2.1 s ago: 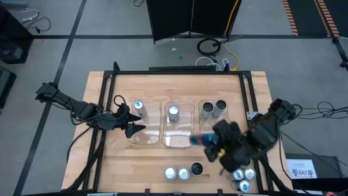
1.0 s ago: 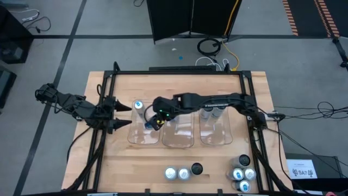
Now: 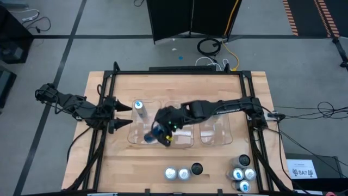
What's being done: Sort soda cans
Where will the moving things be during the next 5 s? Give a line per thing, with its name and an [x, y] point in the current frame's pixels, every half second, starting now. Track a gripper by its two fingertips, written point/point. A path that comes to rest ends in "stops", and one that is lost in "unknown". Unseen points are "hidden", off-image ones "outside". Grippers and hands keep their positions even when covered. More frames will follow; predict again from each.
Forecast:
blue soda can: [153, 134] [161, 151] [166, 152] [165, 154] [165, 154] [165, 153] [164, 153] [164, 153] [162, 150] [154, 128] [150, 114]
robot's left gripper: [133, 109]/[134, 121] [138, 113]/[140, 125] [152, 137]/[154, 152] [158, 143]/[159, 158] [162, 144]/[165, 159] [163, 147]/[165, 156] [163, 147]/[165, 156] [163, 147]/[165, 156] [163, 146]/[165, 155] [153, 121]/[158, 129] [146, 113]/[153, 117]
robot's right gripper: [156, 135]/[159, 127] [165, 155]/[166, 145] [169, 154]/[171, 144] [167, 157]/[168, 146] [163, 156]/[164, 146] [163, 155]/[164, 145] [163, 156]/[164, 145] [162, 155]/[164, 143] [163, 155]/[165, 141] [170, 156]/[172, 141] [171, 159]/[173, 143]

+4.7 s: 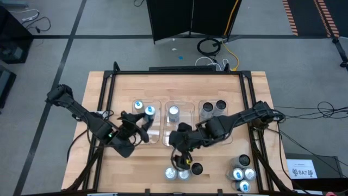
blue soda can: [149, 115] [150, 113] [151, 111] [152, 108] [154, 113] [153, 111] [152, 111] [152, 112] [154, 113] stops
robot's left gripper: [147, 114]/[153, 120] [146, 111]/[154, 115] [149, 111]/[157, 114] [149, 107]/[157, 110] [150, 112]/[158, 116] [150, 112]/[158, 117] [146, 108]/[155, 111] [149, 111]/[157, 115] stops

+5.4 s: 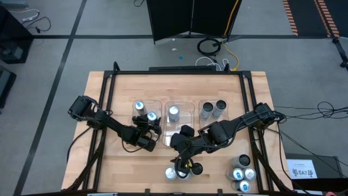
robot's left gripper: [150, 113]/[161, 118] [150, 112]/[161, 117] [147, 105]/[157, 111] [150, 114]/[154, 123] [149, 112]/[150, 127] [147, 126]/[146, 143] [143, 141]/[142, 158] [142, 142]/[141, 159] stops
robot's right gripper: [171, 160]/[174, 145] [171, 160]/[173, 145] [171, 160]/[174, 145] [182, 144]/[190, 131] [181, 139]/[190, 127] [162, 146]/[167, 131] [167, 162]/[168, 146] [169, 176]/[171, 160] [167, 178]/[171, 163] [164, 174]/[169, 159] [167, 179]/[170, 164]

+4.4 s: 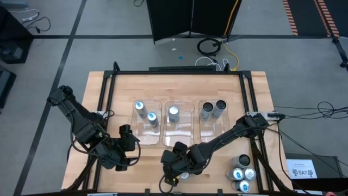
robot's right gripper: [165, 173]/[170, 159] [167, 178]/[171, 163] [167, 177]/[170, 162] [165, 176]/[169, 161] [161, 179]/[165, 164] [156, 175]/[161, 160] [155, 172]/[160, 157] [165, 182]/[163, 164] [168, 181]/[168, 164] [168, 180]/[168, 164] [165, 177]/[165, 165]

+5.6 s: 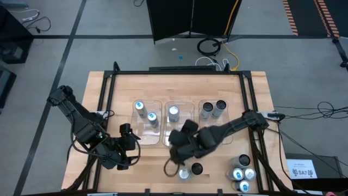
robot's right gripper: [172, 146]/[178, 134] [176, 132]/[181, 122] [180, 128]/[186, 118] [183, 122]/[188, 113] [184, 120]/[188, 111] [184, 121]/[188, 110] [186, 121]/[190, 108] [184, 125]/[191, 114] [163, 150]/[166, 133] [169, 168]/[172, 151] [179, 178]/[181, 161]

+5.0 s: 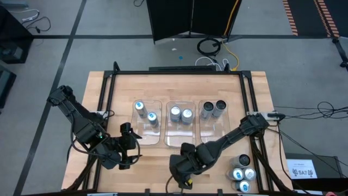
robot's right gripper: [179, 178]/[181, 161] [179, 183]/[180, 166] [182, 180]/[181, 163] [184, 180]/[182, 164] [183, 177]/[183, 165] [178, 165]/[180, 152] [174, 137]/[180, 126] [170, 132]/[176, 123] [168, 131]/[175, 122] [169, 132]/[176, 120] [175, 132]/[185, 121]

